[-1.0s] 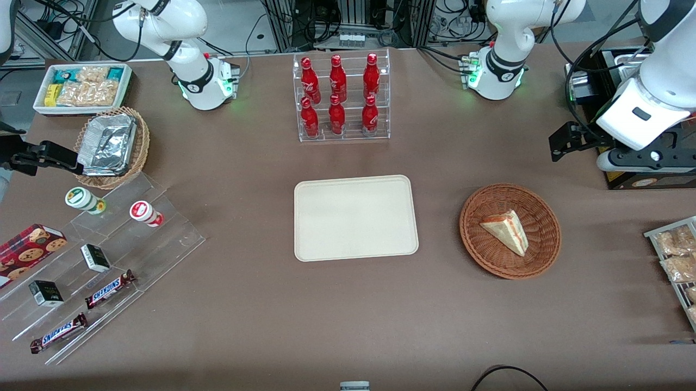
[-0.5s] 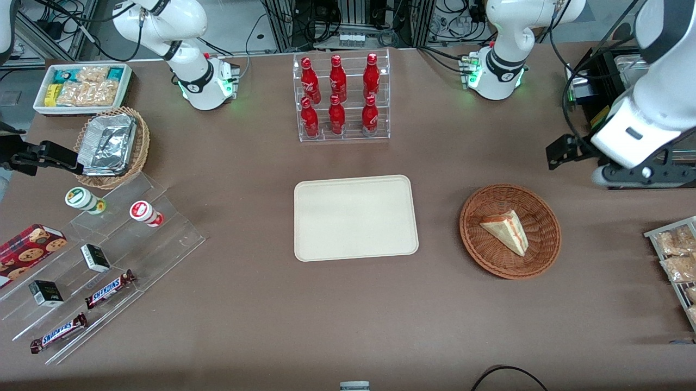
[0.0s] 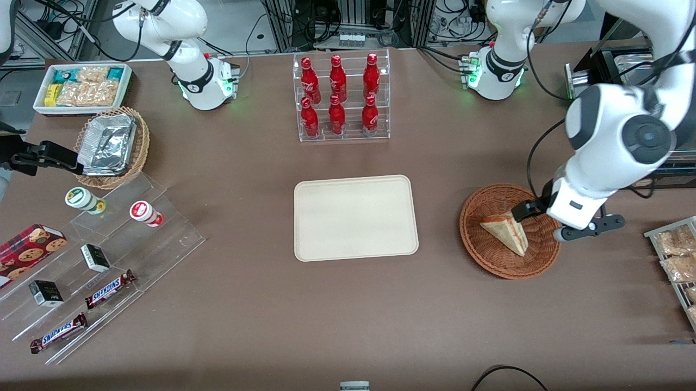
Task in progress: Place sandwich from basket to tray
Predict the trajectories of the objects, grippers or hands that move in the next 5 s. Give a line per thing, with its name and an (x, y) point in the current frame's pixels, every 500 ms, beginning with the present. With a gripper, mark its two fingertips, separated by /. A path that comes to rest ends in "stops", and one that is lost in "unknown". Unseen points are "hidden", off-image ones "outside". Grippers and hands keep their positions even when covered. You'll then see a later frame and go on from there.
triangular sandwich: (507, 231) (507, 231) (507, 231) (509, 228) (515, 219) (440, 208) (378, 216) (356, 218) stops
gripper: (518, 219)/(552, 209) (505, 221)/(528, 203) (498, 226)/(518, 208) (501, 230)/(513, 219) (514, 212)/(519, 208) (428, 192)/(434, 190) (370, 197)/(376, 196) (353, 203)/(359, 203) (347, 207)/(361, 206) (352, 201)/(385, 195) (427, 196)/(465, 181)

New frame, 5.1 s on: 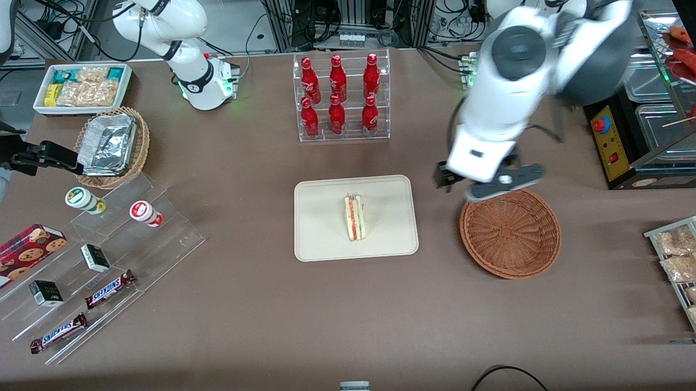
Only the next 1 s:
gripper: (449, 189)/(488, 176) (541, 158)/(587, 156) (561, 148)/(607, 150)

